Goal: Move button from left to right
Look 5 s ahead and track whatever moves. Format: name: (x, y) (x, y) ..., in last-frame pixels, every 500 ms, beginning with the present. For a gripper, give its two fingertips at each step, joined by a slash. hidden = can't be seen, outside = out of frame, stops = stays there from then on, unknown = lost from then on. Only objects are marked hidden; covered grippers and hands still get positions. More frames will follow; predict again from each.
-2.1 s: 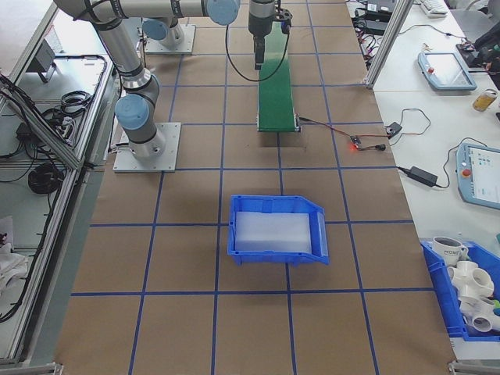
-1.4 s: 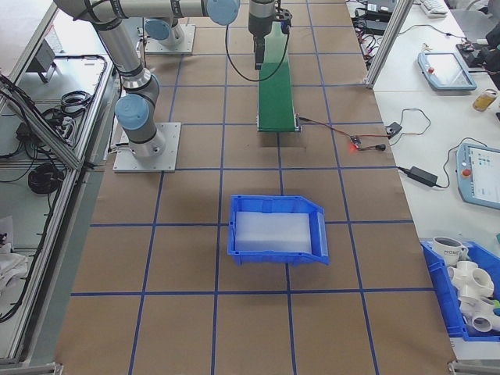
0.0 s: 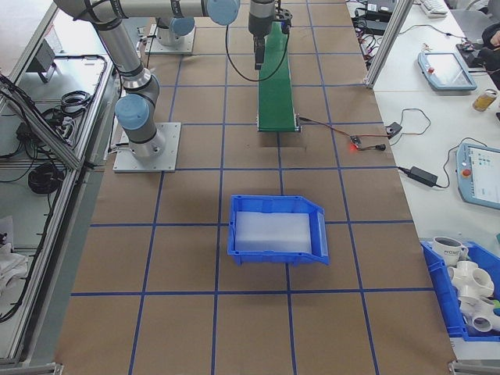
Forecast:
robot's left gripper: outside outside outside outside/(263, 2) outside outside outside (278, 8)/(278, 8) (281, 17)/(281, 17) (280, 21)/(280, 21) (279, 25)/(280, 28)

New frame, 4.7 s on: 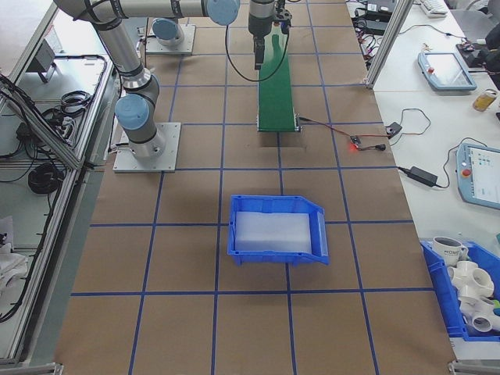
green push button: hidden hidden (276, 37) (276, 41) (276, 45) hidden hidden hidden (278, 77) (278, 81) (279, 89)
robot's left gripper: (280, 23)/(280, 23) (279, 21)/(280, 30) (278, 25)/(278, 35) (274, 14)/(275, 25) outside outside outside outside outside stops
robot's right gripper: (256, 54)/(256, 71) (256, 54)/(256, 71) (256, 54)/(256, 71) (256, 54)/(256, 71) (256, 55)/(256, 72) (268, 73)/(270, 90) (283, 87)/(286, 104) (286, 82)/(287, 100) (286, 81)/(286, 99) (287, 77)/(285, 95) (284, 76)/(282, 93)

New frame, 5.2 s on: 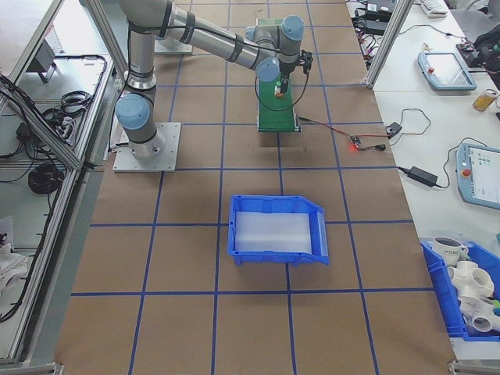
green push button: (279, 91) (284, 103) (289, 115) (294, 129) (291, 180) (289, 216) (288, 222) (287, 227) stops
robot's right gripper: (284, 82)/(282, 95) (281, 101)/(281, 102) (285, 109)/(285, 109) (295, 133)/(295, 133) (286, 185)/(286, 185) (286, 229)/(290, 232) (272, 233)/(294, 239) (272, 229)/(297, 233) (261, 186)/(288, 195) (261, 115)/(280, 130) (264, 59)/(274, 73)

